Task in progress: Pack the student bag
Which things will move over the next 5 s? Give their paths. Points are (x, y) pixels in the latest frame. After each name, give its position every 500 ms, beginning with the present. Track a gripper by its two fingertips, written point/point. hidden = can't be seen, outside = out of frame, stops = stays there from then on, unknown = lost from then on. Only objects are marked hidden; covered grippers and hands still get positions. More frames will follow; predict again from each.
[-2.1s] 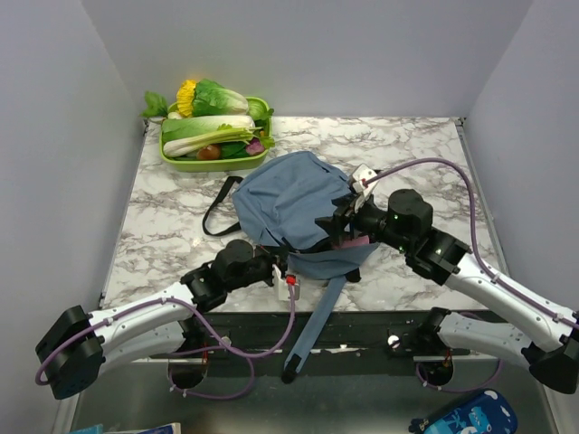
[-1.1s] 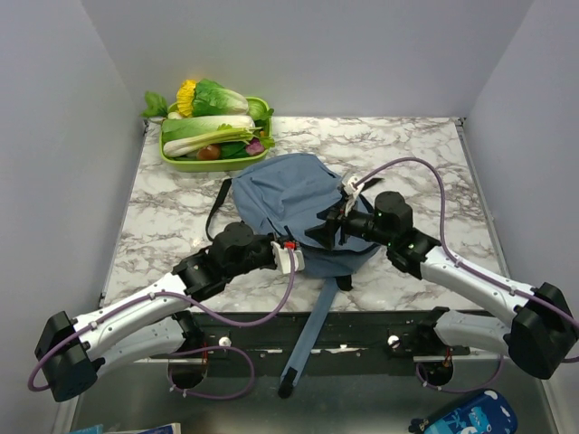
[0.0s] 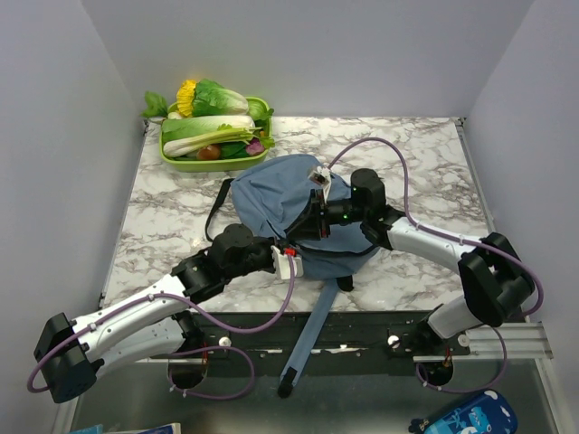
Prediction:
blue backpack: (302, 215) (302, 215) (302, 215) (302, 215) (302, 215) (303, 215) (308, 215) (318, 214) (320, 215) stops
robot's left gripper: (291, 242)/(291, 242) (290, 242)/(290, 242) (288, 239)/(288, 239) (287, 238)/(287, 238) (288, 237)/(288, 237) (289, 237)/(289, 237) (302, 240)/(302, 240) (321, 251)/(321, 251) (323, 253)/(323, 253) (320, 259)/(321, 261) (319, 251)/(318, 274)
robot's right gripper: (287, 237)/(287, 233) (292, 236)/(292, 236) (312, 243)/(312, 243) (321, 249)/(327, 236) (305, 270)/(316, 254) (296, 263)/(312, 253) (325, 262)/(343, 255) (324, 276)/(341, 269) (321, 273)/(334, 267) (325, 269)/(325, 269) (329, 281)/(329, 281)

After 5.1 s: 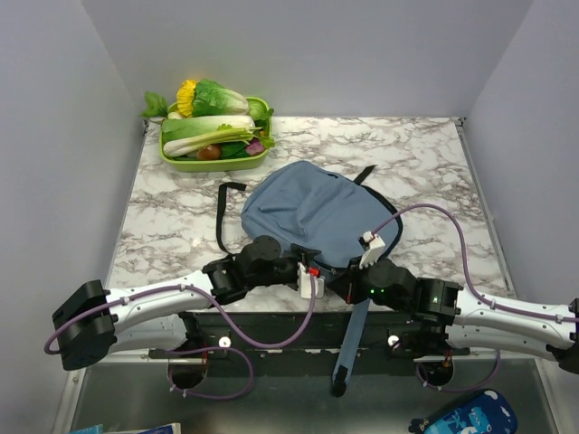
blue backpack: (320, 221) (318, 227) (315, 228) (312, 223) (313, 223) (313, 223) (313, 223) (310, 219) stops
robot's left gripper: (321, 253)/(321, 273) (323, 270)/(323, 270) (309, 266)/(309, 266) (290, 244)/(288, 261) (324, 259)/(322, 281) (331, 258)/(331, 274) (328, 278)/(328, 278) (295, 266)/(295, 266) (263, 256)/(262, 266) (326, 248)/(323, 283) (339, 240)/(343, 272)
robot's right gripper: (328, 284)/(328, 284) (340, 284)/(340, 284) (353, 278)/(353, 278) (345, 276)/(345, 276) (336, 275)/(336, 275) (335, 280)/(335, 280) (346, 280)/(346, 280) (355, 268)/(355, 268) (355, 261)/(355, 261) (352, 261)/(352, 261) (350, 264)/(350, 264)

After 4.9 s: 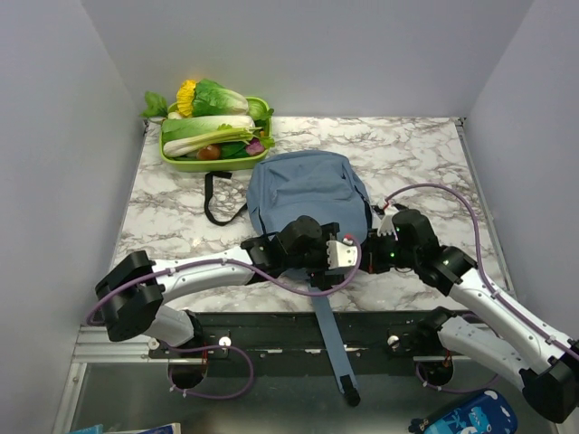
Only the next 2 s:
robot's left gripper: (336, 242)/(339, 275) (343, 263)/(343, 263) (318, 278)/(318, 278) (313, 266)/(304, 292) (306, 178)/(320, 208)
robot's right gripper: (351, 263)/(351, 263) (351, 265)/(351, 265) (363, 254)/(363, 254) (366, 232)/(366, 232) (357, 208)/(384, 207)

